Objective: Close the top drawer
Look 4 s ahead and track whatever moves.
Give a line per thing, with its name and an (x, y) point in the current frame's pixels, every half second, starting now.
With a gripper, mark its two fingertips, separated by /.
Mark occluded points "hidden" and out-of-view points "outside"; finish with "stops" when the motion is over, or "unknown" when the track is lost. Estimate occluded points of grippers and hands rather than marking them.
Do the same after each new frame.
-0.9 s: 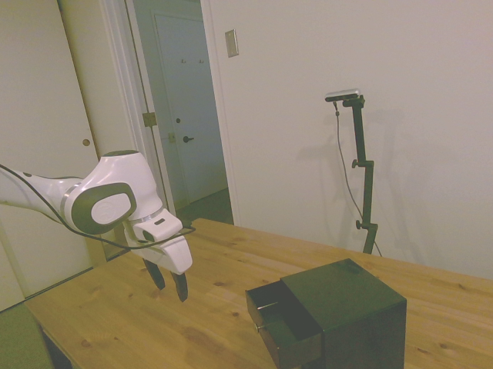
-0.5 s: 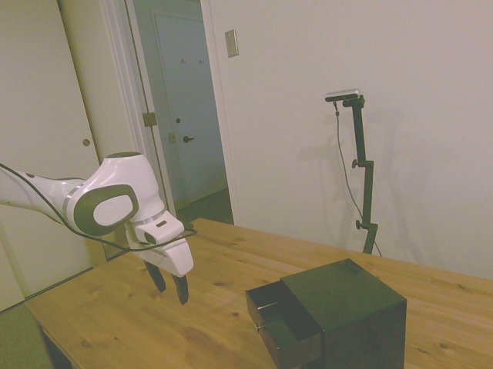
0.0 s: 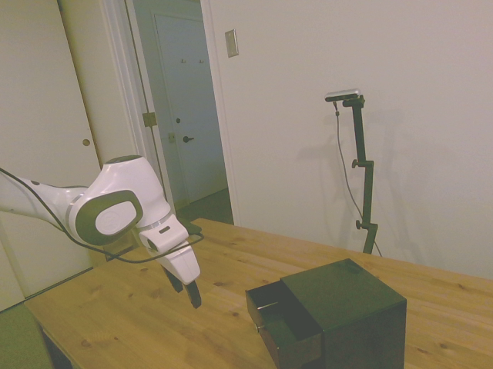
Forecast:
dark green drawer: (297, 319) (297, 319) (297, 319) (297, 319) (297, 319) (313, 314) (329, 309) (337, 306) (340, 305)
gripper: (196, 305)/(180, 290) (224, 320)/(212, 299) (235, 324)/(224, 301) (241, 316)/(232, 297) (246, 313)/(243, 304) (256, 308)/(256, 308) (272, 306)/(272, 306) (282, 304)/(282, 304) (286, 303)/(286, 303)

